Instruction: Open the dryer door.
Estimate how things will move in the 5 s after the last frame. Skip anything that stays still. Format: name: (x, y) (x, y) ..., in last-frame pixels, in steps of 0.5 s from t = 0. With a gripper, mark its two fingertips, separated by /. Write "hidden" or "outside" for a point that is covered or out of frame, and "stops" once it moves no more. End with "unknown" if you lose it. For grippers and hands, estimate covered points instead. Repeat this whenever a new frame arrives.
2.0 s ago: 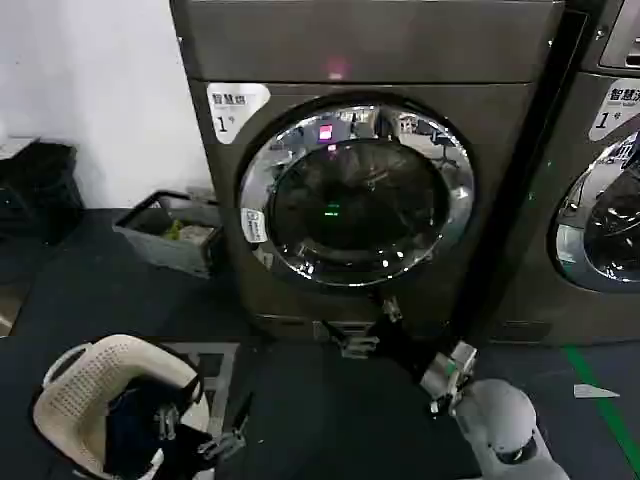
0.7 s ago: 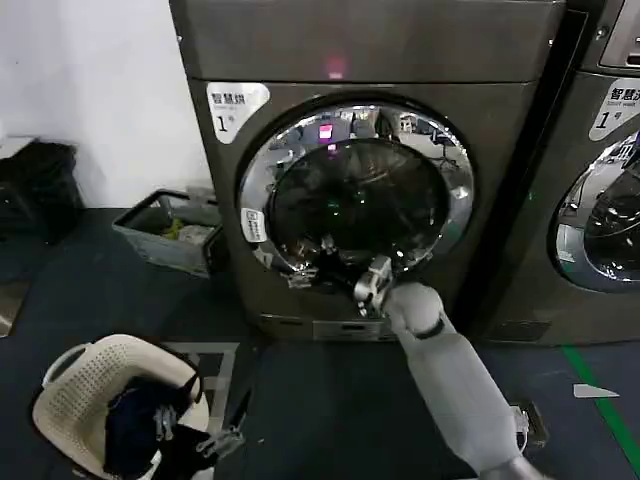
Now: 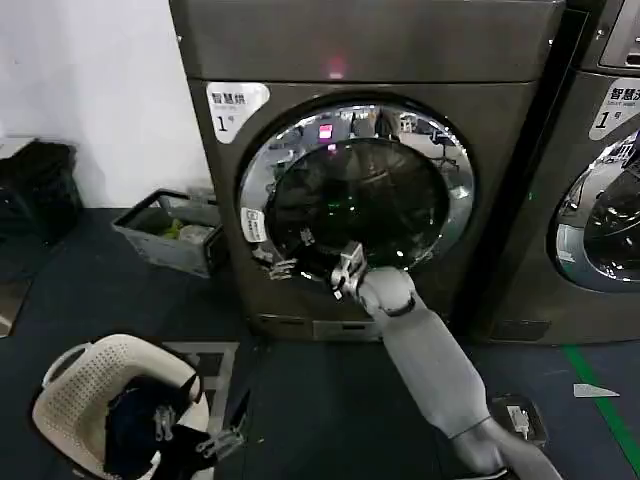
round chrome and glass dryer door: (357, 194) (357, 194) (355, 202) (356, 216) (358, 229) (371, 244) (377, 254) (381, 258) (384, 260) (426, 284) (477, 307)
left gripper: (196, 373)/(249, 389) (195, 371)/(248, 388) (180, 361)/(233, 381) (189, 337)/(239, 354) (206, 316)/(250, 339) (214, 305)/(253, 332) (217, 286)/(253, 308) (243, 275)/(273, 299) (293, 274)/(323, 302) (344, 282)/(372, 323) (400, 295)/(427, 344)
right gripper: (252, 260)/(288, 220) (244, 263)/(272, 224) (240, 284)/(267, 238) (249, 309)/(273, 257) (277, 346)/(288, 292) (309, 372)/(306, 313) (331, 391)/(325, 329) (348, 403)/(335, 339) (388, 393)/(381, 332) (500, 377)/(489, 319) (638, 349)/(622, 292)

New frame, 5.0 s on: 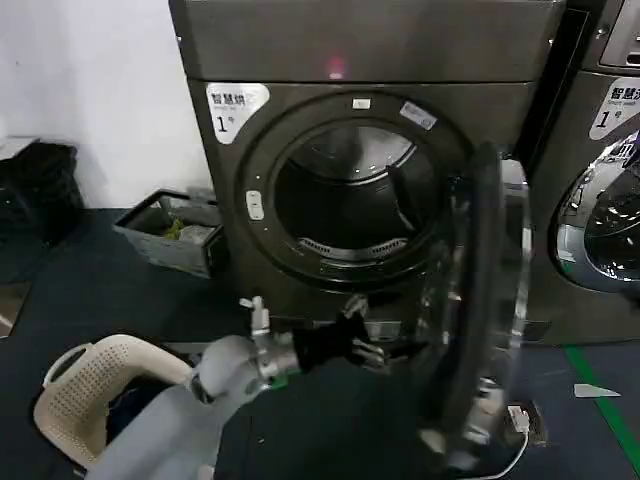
round chrome and glass dryer door: (477, 307) (541, 315) (560, 311) (573, 303) (582, 294) (586, 289) stops
left gripper: (400, 295)/(427, 344) (467, 318)/(497, 375) (508, 308)/(542, 363) (545, 295)/(581, 353) (522, 277)/(559, 333) (497, 265)/(526, 319) (531, 266)/(569, 316) (511, 262)/(553, 316) (442, 290)/(469, 349) (347, 318)/(359, 377) (238, 331)/(232, 390)

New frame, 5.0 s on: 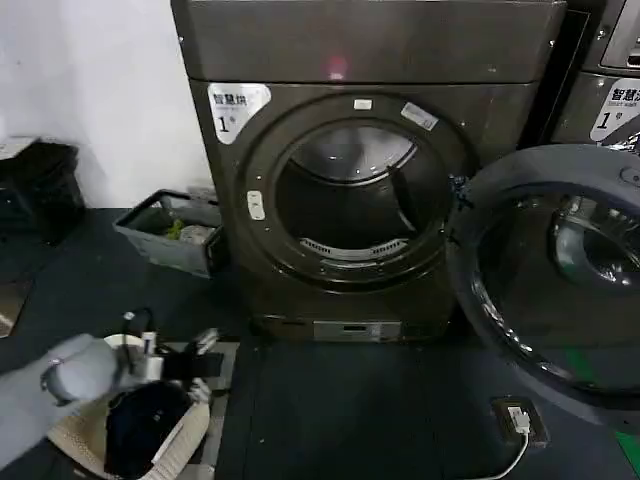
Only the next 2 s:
left gripper: (238, 331)/(232, 390) (176, 331)/(163, 388) (133, 338)/(119, 387) (116, 337)/(105, 385) (111, 340)/(98, 388)

